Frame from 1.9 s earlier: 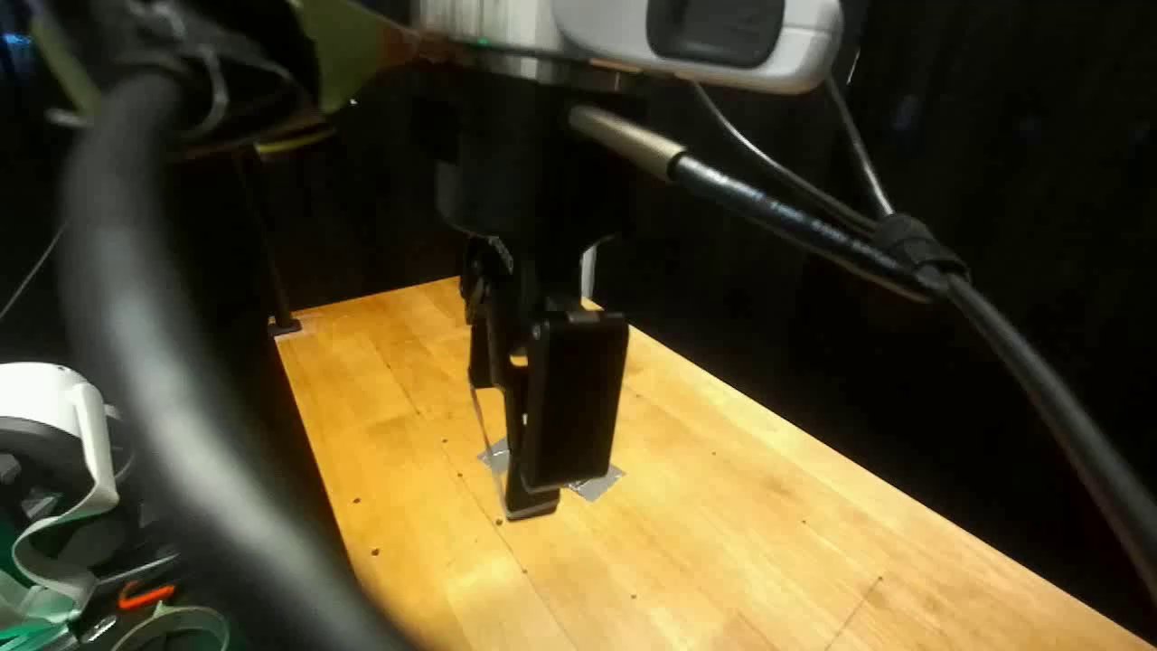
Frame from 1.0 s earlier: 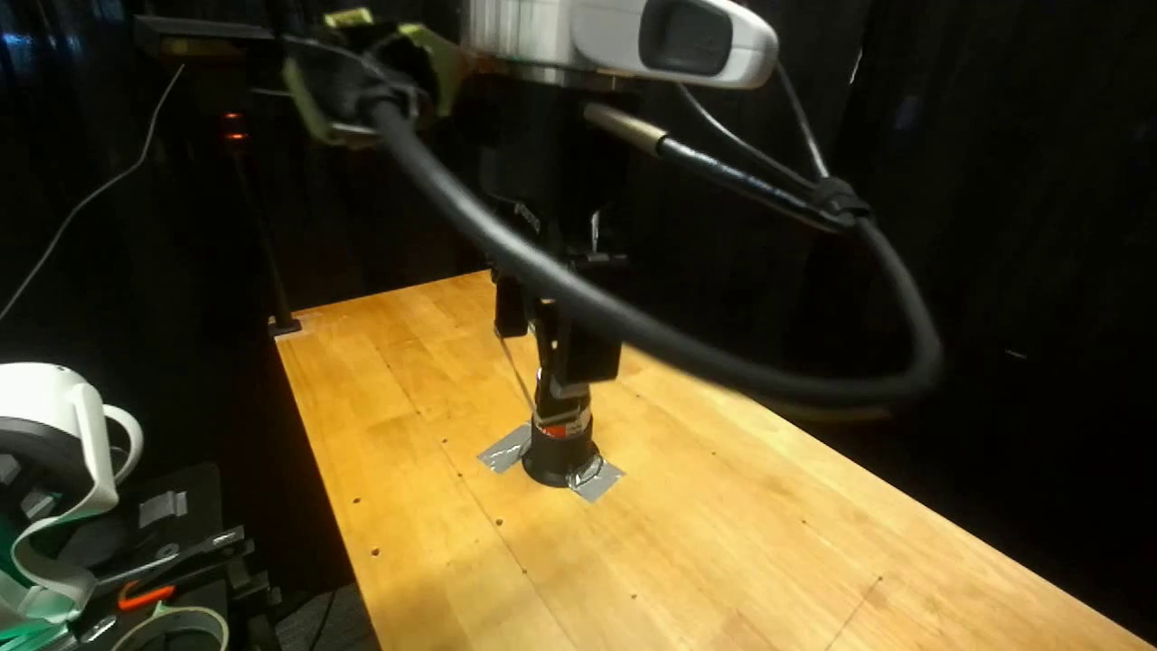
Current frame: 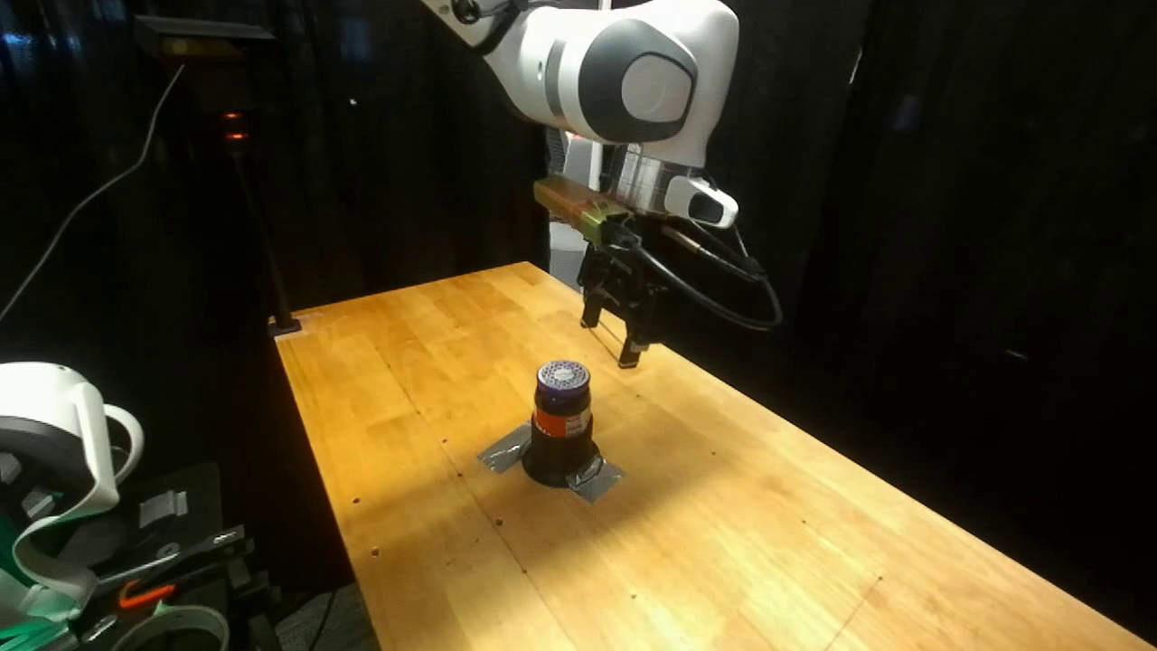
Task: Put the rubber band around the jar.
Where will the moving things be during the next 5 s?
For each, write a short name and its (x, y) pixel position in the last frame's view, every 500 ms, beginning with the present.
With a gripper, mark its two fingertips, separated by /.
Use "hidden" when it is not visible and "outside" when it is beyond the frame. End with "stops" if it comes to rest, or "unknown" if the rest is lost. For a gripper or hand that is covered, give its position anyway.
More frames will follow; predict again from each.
thin rubber band: (607, 345) (584, 367) (567, 366) (564, 369) (571, 375) (573, 376) (583, 373) (584, 374) (580, 374) (566, 380) (562, 386)
gripper: (626, 367)/(590, 329) (599, 395)/(568, 353) (581, 394)/(551, 350) (577, 400)/(546, 357) (586, 405)/(553, 365) (591, 401)/(556, 363) (601, 396)/(566, 359) (602, 396)/(567, 359) (598, 397)/(563, 360) (577, 409)/(545, 366) (577, 417)/(547, 372)

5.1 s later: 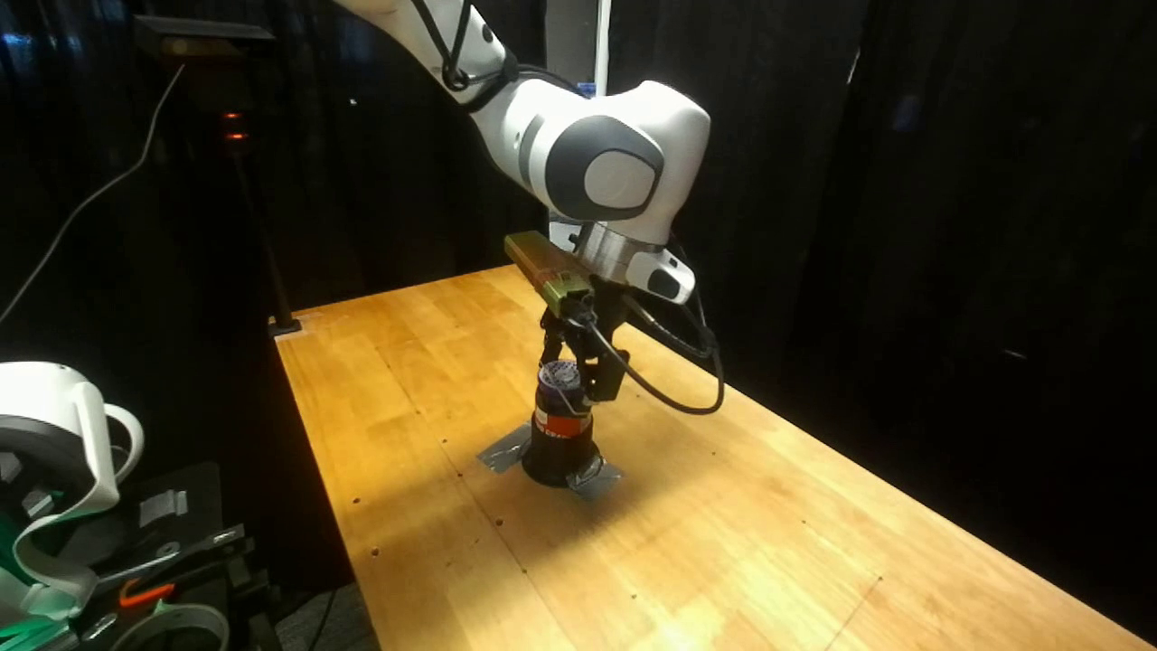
gripper: (577, 417)/(548, 372) (569, 421)/(540, 375) (552, 431)/(525, 384) (559, 428)/(533, 381) (575, 415)/(545, 371) (574, 427)/(540, 388) (590, 422)/(552, 389) (593, 420)/(557, 386) (577, 414)/(542, 377) (547, 410)/(525, 382) (538, 399)/(534, 393)

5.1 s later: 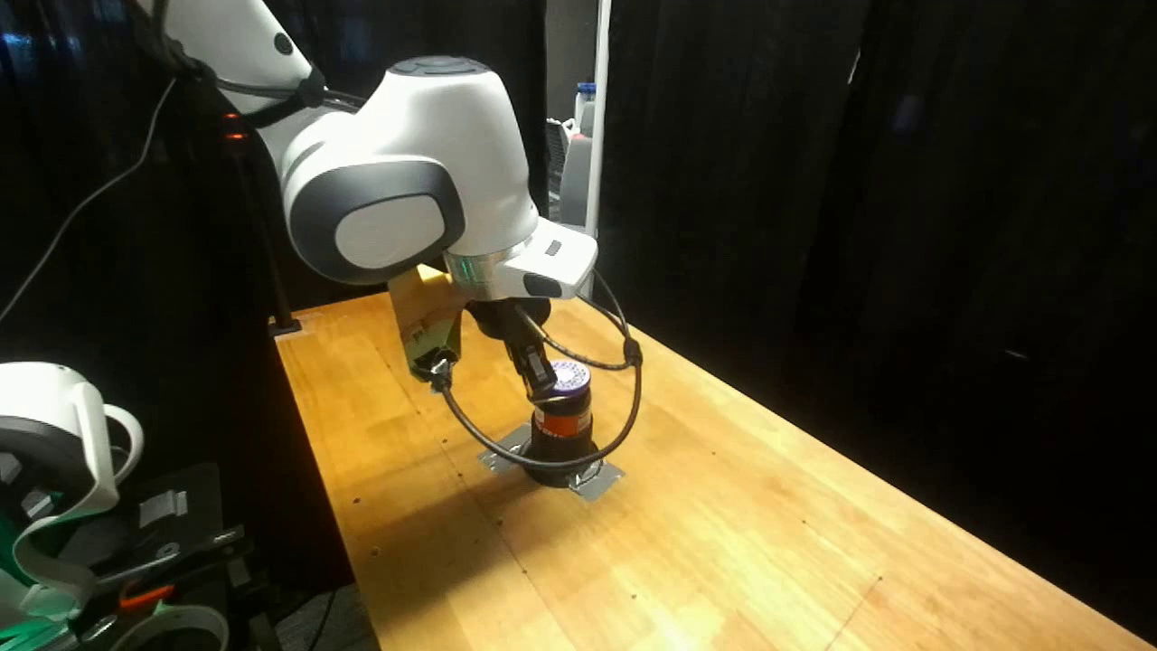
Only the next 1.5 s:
gripper: (539, 398)/(536, 393) (539, 376)/(536, 369) (540, 337)/(537, 331) (528, 397)/(507, 363)

